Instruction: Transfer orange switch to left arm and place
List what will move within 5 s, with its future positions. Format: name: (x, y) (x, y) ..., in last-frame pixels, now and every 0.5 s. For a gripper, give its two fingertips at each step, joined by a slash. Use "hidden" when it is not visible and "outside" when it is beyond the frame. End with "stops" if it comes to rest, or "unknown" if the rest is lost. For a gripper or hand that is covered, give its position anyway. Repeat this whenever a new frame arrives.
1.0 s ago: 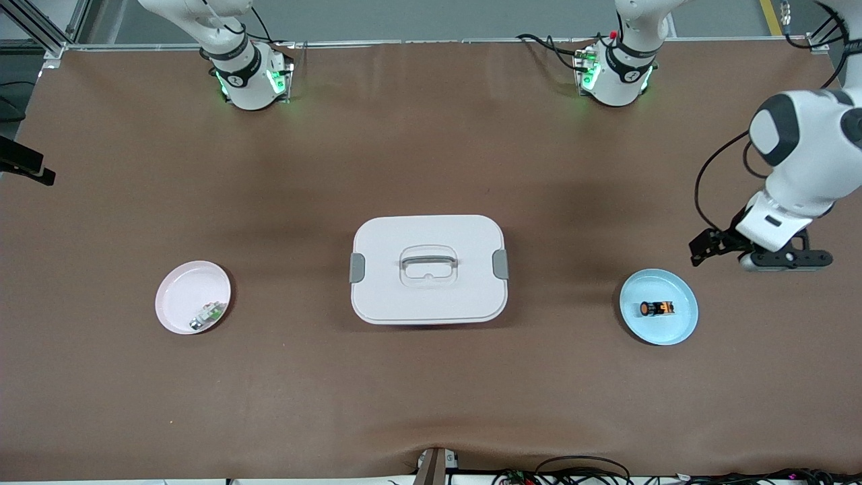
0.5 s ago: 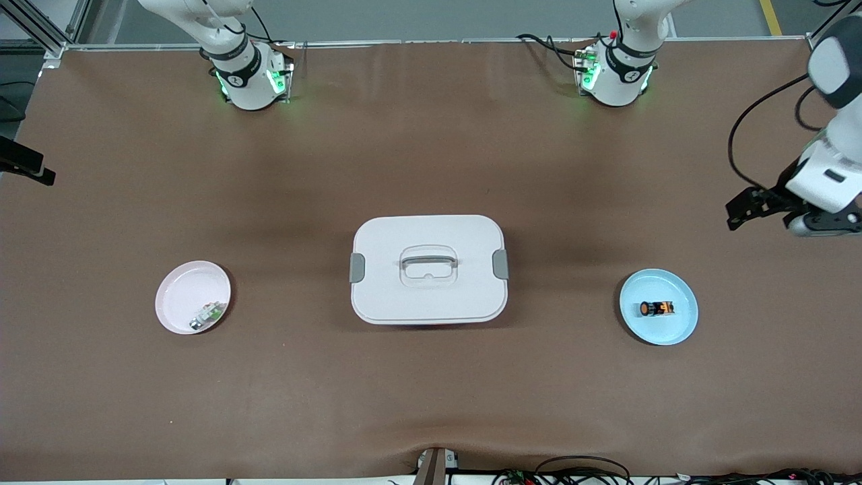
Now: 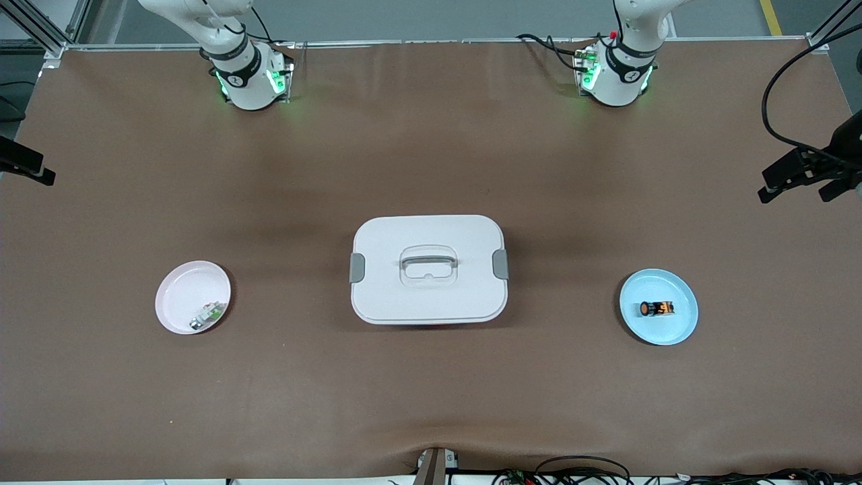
robot's left gripper: (763, 200)/(819, 198) (763, 202)/(819, 200) (759, 202)/(814, 201) (758, 202)/(813, 201) (760, 202)/(814, 201) (760, 201)/(815, 200) (739, 192)/(793, 191) (743, 173)/(798, 173) stops

